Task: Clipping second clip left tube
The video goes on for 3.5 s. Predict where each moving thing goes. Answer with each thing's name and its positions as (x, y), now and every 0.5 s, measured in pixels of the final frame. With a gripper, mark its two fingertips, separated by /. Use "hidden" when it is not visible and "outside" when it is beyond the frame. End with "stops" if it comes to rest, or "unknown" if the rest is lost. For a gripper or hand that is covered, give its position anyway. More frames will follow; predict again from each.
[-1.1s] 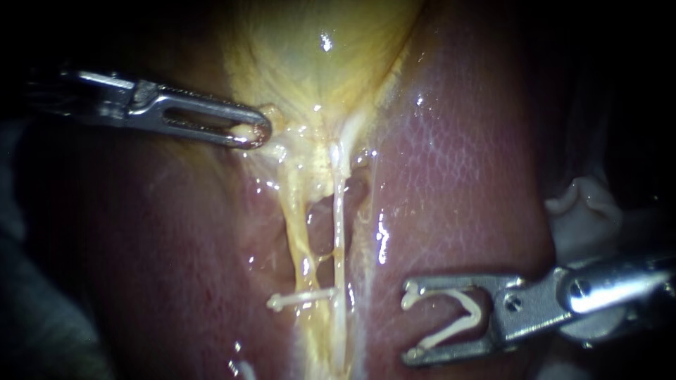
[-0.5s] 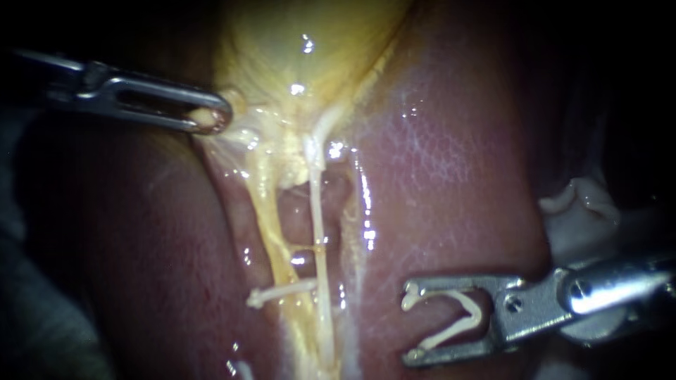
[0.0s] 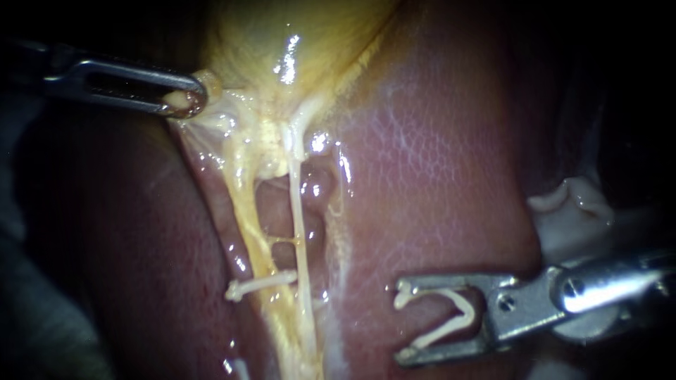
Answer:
white plastic clip: (436, 318) (350, 299) (306, 268) (299, 260) (281, 268) (265, 271) (255, 280) (250, 279)
right gripper: (397, 283)/(397, 358) (314, 273)/(314, 343) (275, 246)/(269, 307) (271, 240)/(265, 297) (251, 249)/(244, 303) (231, 249)/(230, 304) (218, 264)/(217, 311) (212, 272)/(210, 298)

